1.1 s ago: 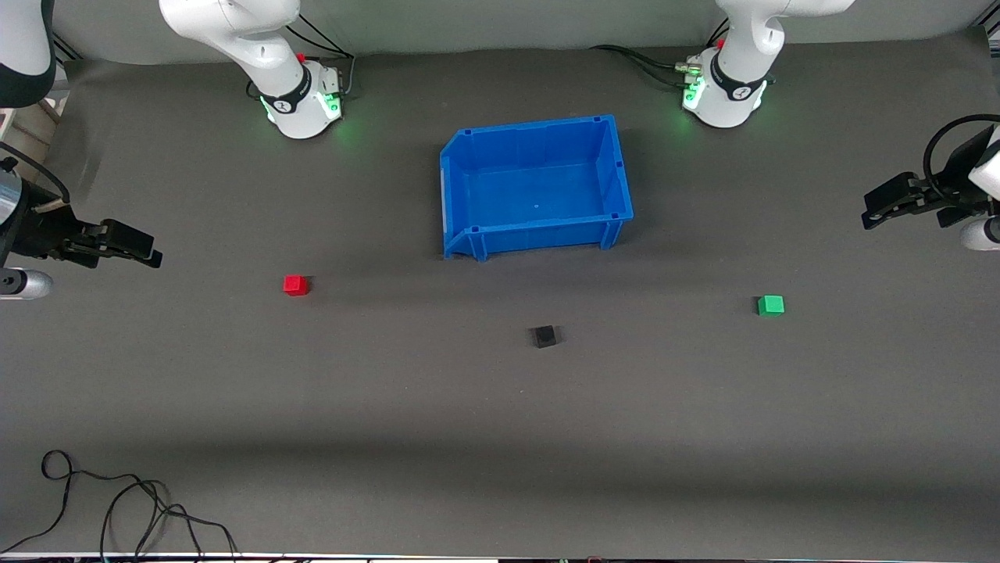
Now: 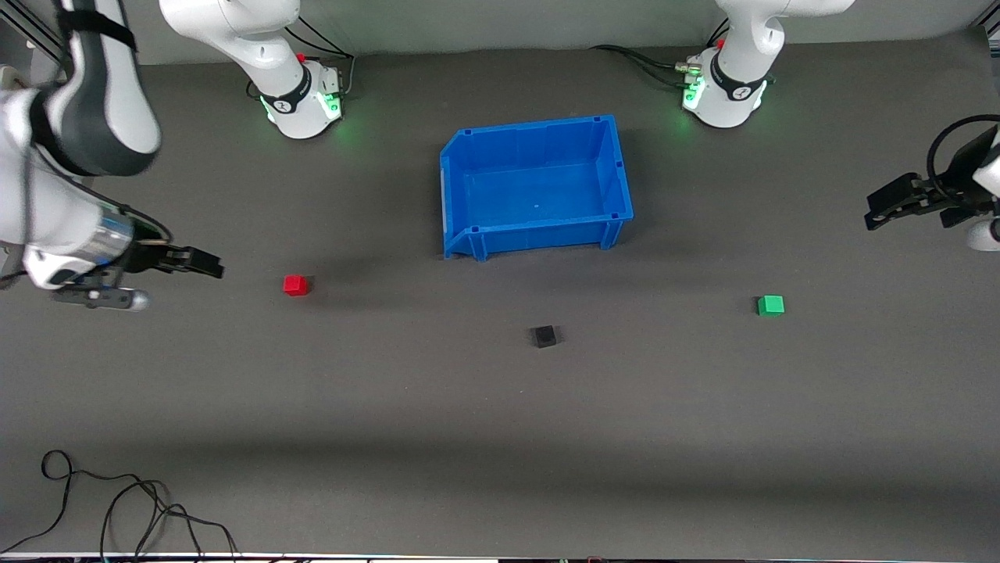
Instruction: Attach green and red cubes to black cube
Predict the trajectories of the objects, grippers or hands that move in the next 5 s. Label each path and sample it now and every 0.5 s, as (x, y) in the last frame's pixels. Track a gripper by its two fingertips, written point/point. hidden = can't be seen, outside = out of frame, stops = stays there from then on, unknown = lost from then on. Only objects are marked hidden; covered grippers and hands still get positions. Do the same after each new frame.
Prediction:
red cube: (295, 285) (295, 285) (295, 285) (295, 285) (295, 285) (296, 287) (298, 292) (348, 313) (437, 352) (478, 355) (506, 349)
green cube: (770, 305) (770, 305) (770, 305) (770, 305) (770, 305) (770, 305) (770, 305) (770, 306) (775, 320) (706, 326) (619, 324)
robot's left gripper: (871, 224)/(940, 221) (899, 229)/(946, 193) (893, 260)/(900, 205) (845, 296)/(839, 246) (802, 314)/(794, 271) (787, 321)/(780, 282) (785, 322)/(778, 284) (776, 318)/(771, 297) (780, 329)/(775, 313) (699, 344)/(697, 327) (618, 335)/(617, 319)
robot's right gripper: (173, 269)/(219, 274) (232, 273)/(273, 276) (260, 288)/(296, 289) (279, 288)/(310, 288) (285, 293)/(310, 293) (289, 297)/(305, 297) (289, 304)/(304, 307) (338, 316)/(349, 328) (435, 349)/(440, 367) (476, 352)/(478, 370) (501, 342)/(500, 361)

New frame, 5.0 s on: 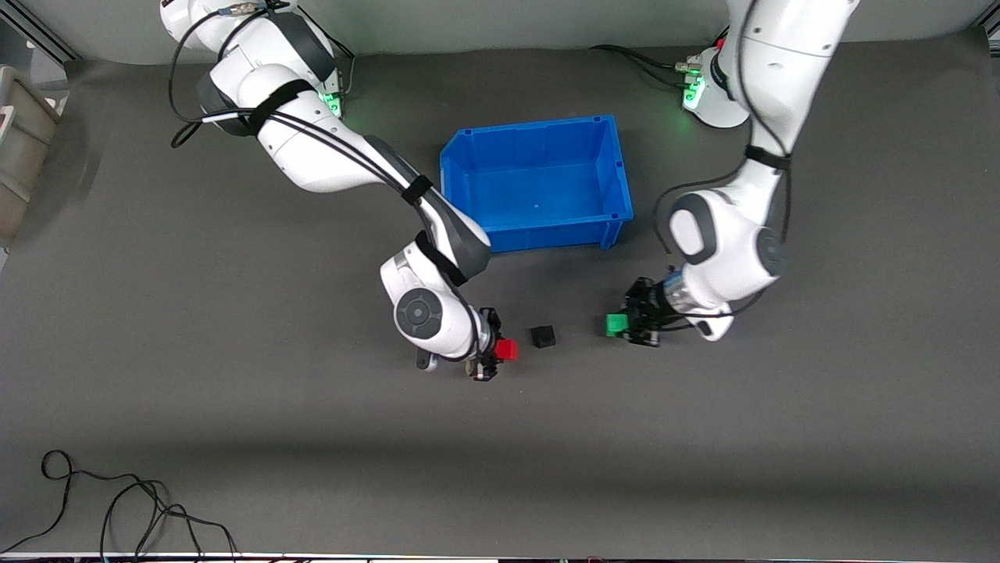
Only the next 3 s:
red cube: (506, 349) (527, 344) stops
green cube: (617, 324) (572, 330) (562, 333) stops
robot's left gripper: (617, 335)/(616, 319) (573, 342)/(571, 326) (564, 344)/(561, 329) (571, 361)/(562, 321) (671, 370)/(674, 325) (792, 313)/(820, 277) (830, 268)/(883, 256)
robot's right gripper: (501, 342)/(500, 360) (523, 339)/(522, 356) (523, 335)/(522, 358) (506, 321)/(518, 362) (410, 309)/(438, 343) (270, 284)/(310, 302) (152, 252)/(201, 259)

